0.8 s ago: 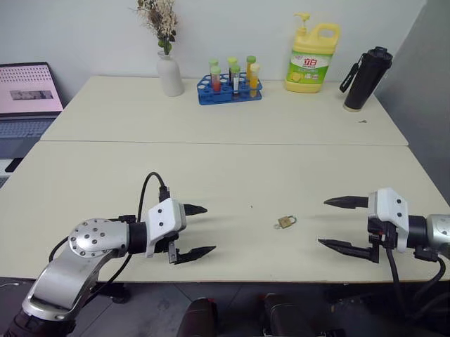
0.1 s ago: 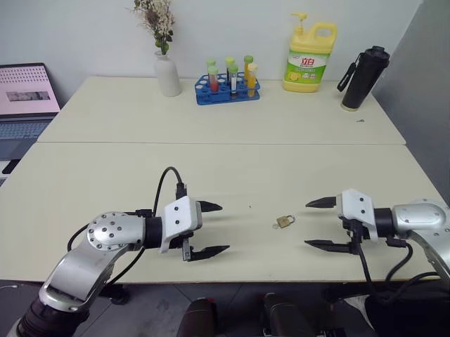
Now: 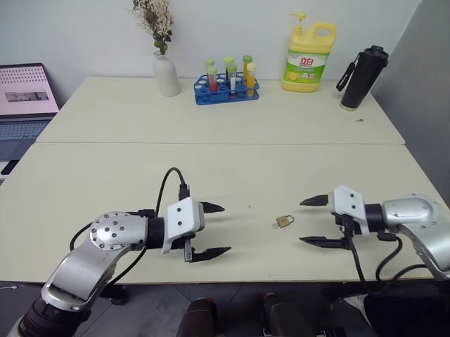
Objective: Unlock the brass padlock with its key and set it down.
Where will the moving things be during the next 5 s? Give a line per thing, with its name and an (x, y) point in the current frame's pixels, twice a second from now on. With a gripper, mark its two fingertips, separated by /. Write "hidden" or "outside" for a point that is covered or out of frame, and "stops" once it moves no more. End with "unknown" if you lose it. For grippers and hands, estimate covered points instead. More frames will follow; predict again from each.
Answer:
brass padlock: (286, 221) (286, 221) (284, 220) (286, 201) (282, 178) (276, 172) (274, 173) stops
small silver key: (276, 226) (276, 226) (274, 223) (275, 201) (271, 177) (264, 171) stops
left gripper: (225, 209)/(231, 248) (231, 220)/(235, 261) (231, 223)/(234, 264) (231, 196)/(239, 230) (245, 164)/(258, 192) (256, 159)/(267, 181) (260, 167)/(265, 176) (261, 171)/(263, 174) (257, 169)/(260, 176) (251, 162)/(258, 181) (256, 157)/(266, 181)
right gripper: (300, 204)/(299, 239) (285, 207)/(288, 238) (278, 212)/(281, 230) (282, 195)/(281, 206) (278, 171)/(277, 183) (272, 165)/(271, 177) stops

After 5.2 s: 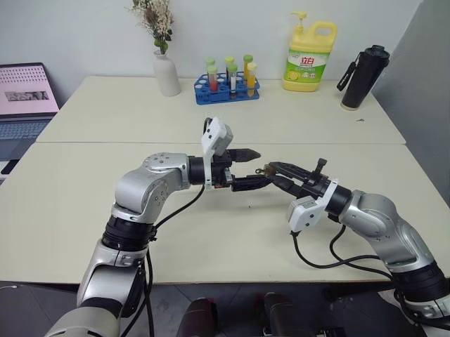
brass padlock: (272, 170) (273, 171) (274, 170) (272, 177) (273, 186) (272, 193) (269, 199) (265, 207) (261, 215) (259, 219) (257, 222)
left gripper: (261, 155)/(272, 180) (269, 167)/(271, 173) (269, 168)/(271, 173) (267, 175)/(269, 180) (268, 182)/(270, 189) (267, 188)/(269, 195) (265, 195)/(267, 201) (262, 204)/(264, 209) (259, 212)/(261, 216) (258, 214)/(261, 218) (253, 206)/(259, 214)
right gripper: (269, 164)/(268, 176) (269, 164)/(268, 178) (274, 159)/(268, 178) (280, 185)/(274, 202) (277, 184)/(276, 190) (277, 186)/(276, 188) (277, 195)/(276, 205) (279, 202)/(276, 223) (282, 208)/(276, 241) (282, 207)/(275, 245) (287, 204)/(278, 239)

